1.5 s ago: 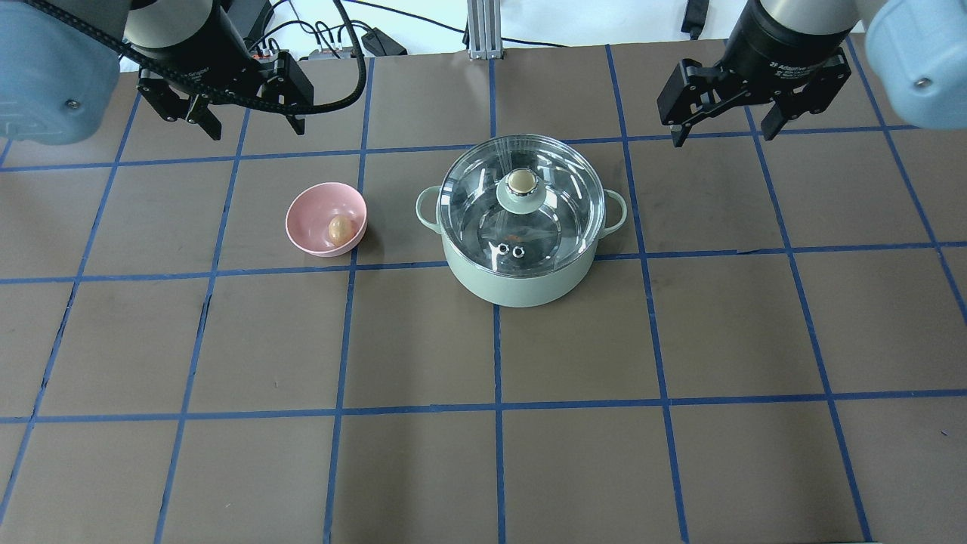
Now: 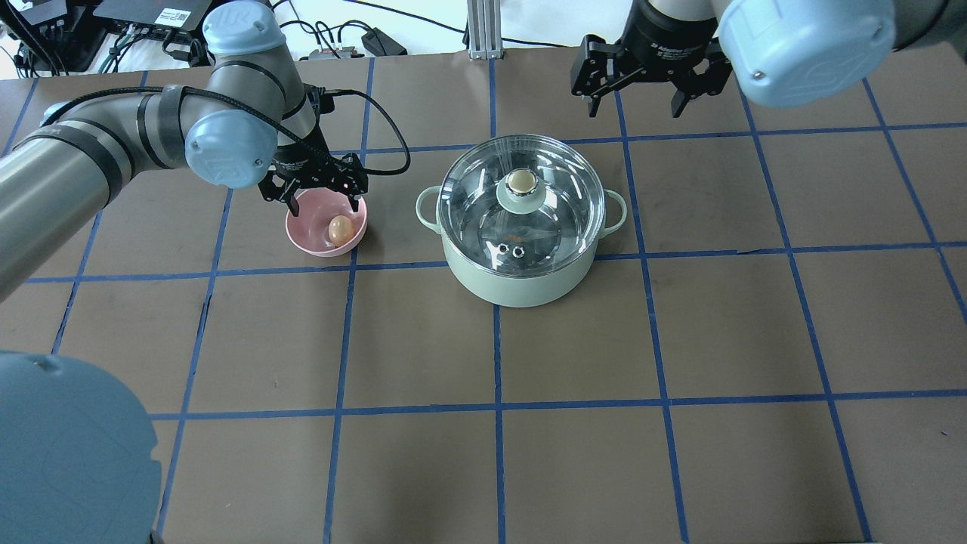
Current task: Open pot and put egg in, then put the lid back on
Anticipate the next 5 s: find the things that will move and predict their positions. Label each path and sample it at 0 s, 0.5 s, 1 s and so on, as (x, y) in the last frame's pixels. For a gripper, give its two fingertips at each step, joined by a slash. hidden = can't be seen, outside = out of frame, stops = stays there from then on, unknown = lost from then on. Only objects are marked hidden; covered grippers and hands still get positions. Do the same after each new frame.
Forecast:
glass pot lid: (521, 206) (521, 206) (521, 206) (521, 206) (526, 206) (552, 200) (643, 179) (734, 157) (797, 154) (803, 162) (801, 166)
brown egg: (340, 230) (340, 230) (340, 230) (340, 230) (340, 230) (339, 230) (337, 230) (335, 231) (328, 224) (316, 204) (371, 181)
robot's left gripper: (273, 225)/(332, 220) (280, 235)/(337, 233) (279, 238)/(334, 237) (280, 241)/(335, 240) (281, 245)/(335, 244) (282, 243)/(336, 242) (289, 247)/(334, 246) (295, 249)/(330, 248) (294, 243)/(320, 242) (279, 210)/(308, 209) (358, 186)/(388, 184)
robot's right gripper: (595, 118)/(671, 120) (518, 143)/(587, 148) (496, 178)/(558, 186) (493, 184)/(552, 192) (503, 190)/(535, 194) (498, 178)/(531, 183) (561, 146)/(596, 149) (701, 124)/(736, 123) (779, 132)/(814, 128) (781, 143)/(815, 140) (779, 145)/(813, 142)

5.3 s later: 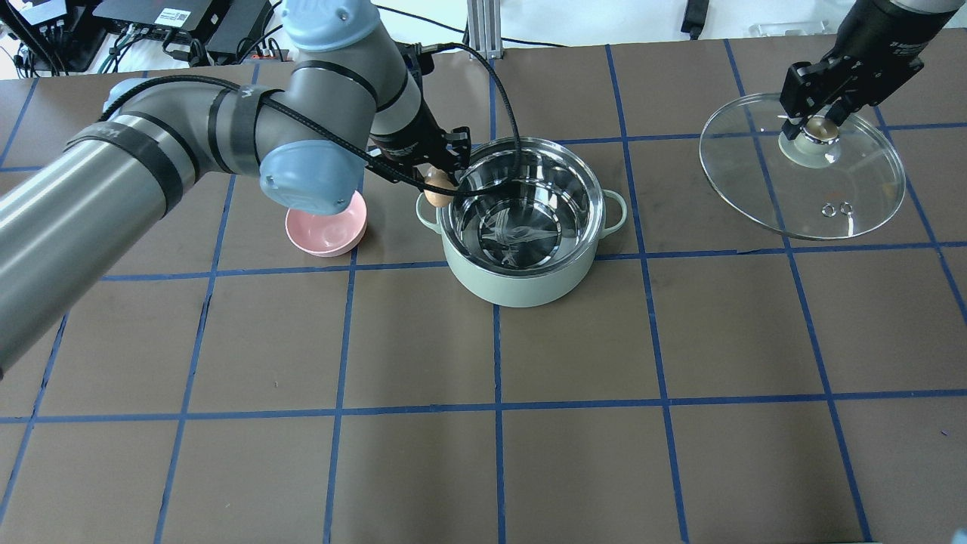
glass pot lid: (802, 166) (802, 166) (802, 165) (802, 165) (804, 163) (769, 158) (707, 152) (601, 157) (532, 174) (518, 187) (518, 195)
brown egg: (438, 186) (514, 206) (521, 224) (530, 231) (553, 233) (566, 233) stops
robot's left gripper: (433, 206)/(463, 200) (495, 228)/(523, 221) (496, 244)/(523, 237) (491, 244)/(529, 234) (488, 232)/(544, 215) (460, 218)/(528, 200) (351, 195)/(430, 181) (257, 172)/(339, 169) (229, 178)/(316, 180) (231, 186)/(317, 187) (233, 186)/(318, 187)
robot's right gripper: (781, 146)/(814, 142) (781, 146)/(814, 142) (782, 144)/(814, 140) (782, 144)/(815, 140) (783, 142)/(817, 138) (773, 137)/(809, 136) (677, 126)/(714, 128) (569, 133)/(604, 138) (504, 156)/(537, 163) (495, 175)/(527, 181) (495, 181)/(528, 187)

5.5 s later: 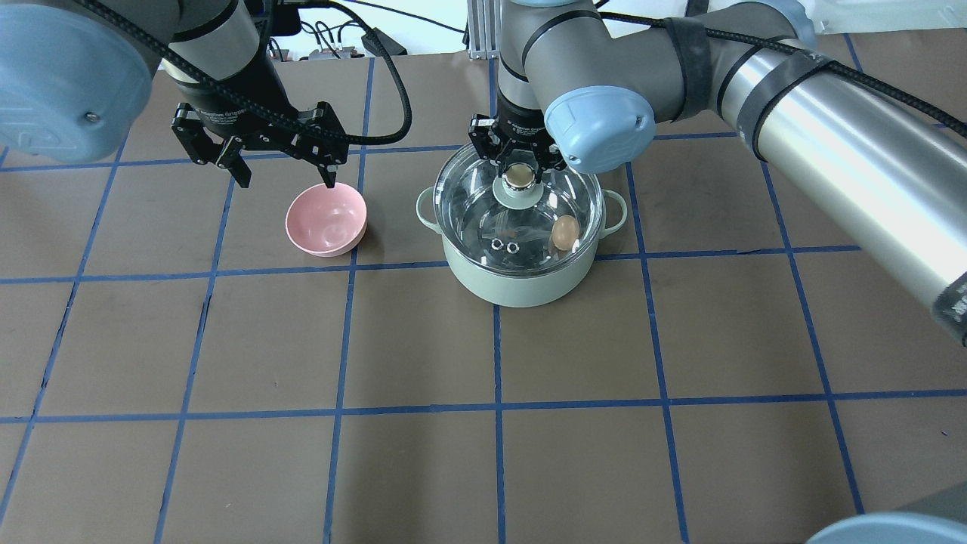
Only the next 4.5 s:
robot's right gripper: (496, 183)/(528, 189) (497, 185)/(529, 190) (498, 189)/(530, 195) (498, 186)/(529, 191) (499, 191)/(531, 196) (490, 165)/(551, 175) (558, 130)/(626, 135) (652, 140)/(735, 135) (660, 144)/(744, 133) (653, 159)/(734, 147)

